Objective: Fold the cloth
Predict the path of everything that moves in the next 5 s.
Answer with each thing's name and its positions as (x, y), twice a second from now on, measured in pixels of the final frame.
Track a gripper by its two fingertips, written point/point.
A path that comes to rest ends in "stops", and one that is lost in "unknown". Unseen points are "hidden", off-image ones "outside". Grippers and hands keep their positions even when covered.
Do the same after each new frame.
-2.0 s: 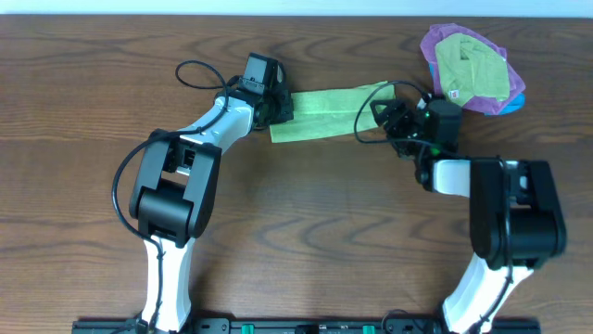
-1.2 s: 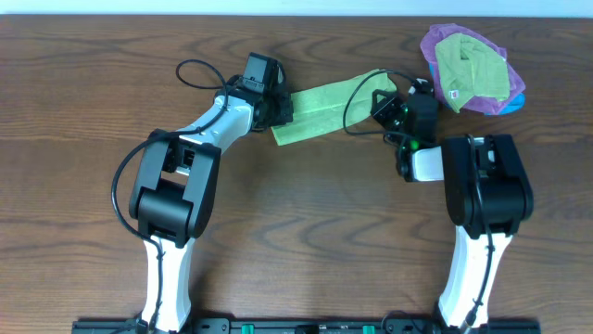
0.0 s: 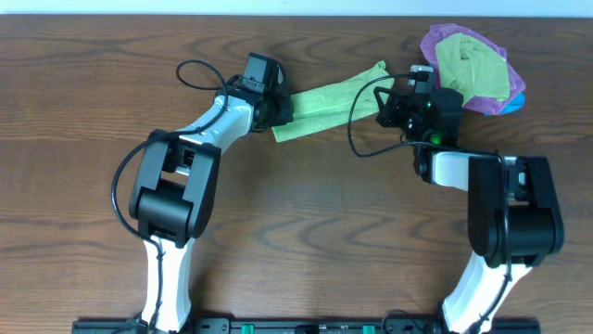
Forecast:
light green cloth: (333, 105) (326, 104) (319, 104) (311, 112) (305, 122) (305, 123) (317, 120) (329, 117) (333, 116) (340, 119) (337, 125)
robot's left gripper: (286, 114)/(287, 114) (287, 114)/(288, 114) (286, 118)/(287, 118) (290, 95)/(290, 95) (276, 72)/(277, 72) (265, 61)/(266, 61) (305, 69)/(306, 69) (321, 93)/(321, 93) (332, 99)/(333, 98) (352, 109)/(352, 109) (340, 105)/(341, 105)
robot's right gripper: (377, 89)/(377, 89) (340, 78)/(340, 78) (344, 73)/(344, 73) (332, 84)/(332, 84) (313, 103)/(313, 103) (317, 106)/(317, 106) (359, 84)/(359, 84) (364, 82)/(364, 82) (365, 82)/(365, 82) (366, 82)/(366, 82) (363, 93)/(363, 93)

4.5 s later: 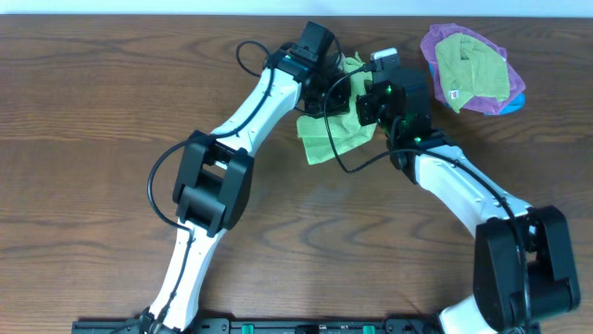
light green cloth: (340, 119) (337, 125) (334, 131) (332, 134) stops
robot's left gripper: (352, 109)/(352, 109) (340, 105)/(341, 105) (314, 94)/(314, 94) (293, 81)/(293, 81) (285, 72)/(285, 72) (272, 69)/(273, 69) (261, 87)/(274, 81) (279, 115)/(292, 111) (292, 126)/(304, 124) (294, 118)/(311, 115) (297, 148)/(332, 138)
robot's right gripper: (366, 82)/(366, 82) (363, 93)/(363, 93) (347, 106)/(347, 106) (326, 127)/(326, 127) (291, 159)/(310, 145) (279, 157)/(311, 132) (353, 150)/(395, 129) (394, 237)/(438, 222) (396, 239)/(440, 227) stops

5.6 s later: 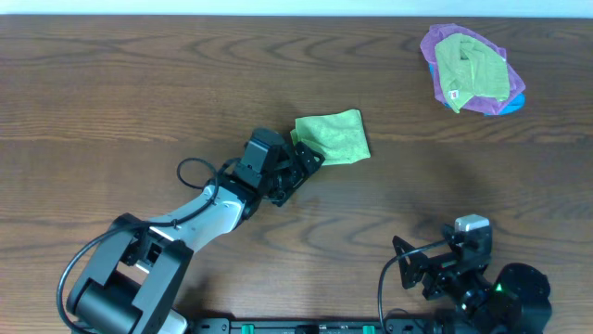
light green cloth: (331, 137) (331, 137) (331, 137) (324, 127) (277, 77) (238, 40) (217, 45) (208, 58) (201, 61) (197, 63) (197, 63)
robot's left gripper: (299, 182)/(324, 158) (307, 174)/(325, 146) (310, 168)/(328, 140) (321, 150)/(324, 145) (288, 95)/(289, 95) (221, 25)/(221, 24) (212, 48)/(213, 48) (195, 61)/(196, 60) (173, 79)/(197, 61) (154, 88)/(184, 66) (139, 86)/(180, 66)

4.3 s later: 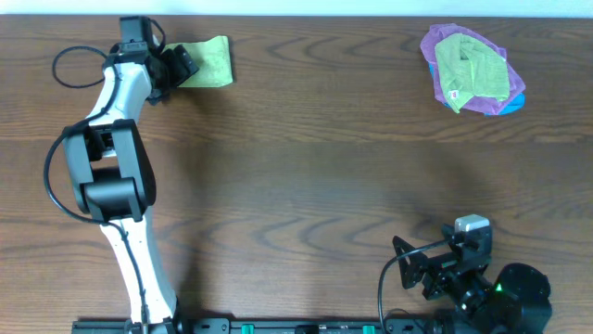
robot's left gripper: (164, 88)/(192, 66) (138, 77)/(174, 55) (131, 110)/(176, 90) (71, 197)/(135, 175) (107, 228)/(160, 210) (141, 242)/(188, 233) (154, 240)/(201, 243) (158, 241)/(204, 246) (150, 243)/(197, 244) stops
robot's right gripper: (396, 239)/(439, 228) (396, 239)/(439, 228) (396, 239)/(439, 228) (396, 239)/(439, 228) (396, 239)/(439, 228) (396, 239)/(439, 228) (396, 239)/(439, 228) (396, 239)/(439, 228) (396, 239)/(439, 228) (404, 231)/(450, 223) (403, 228)/(450, 216)

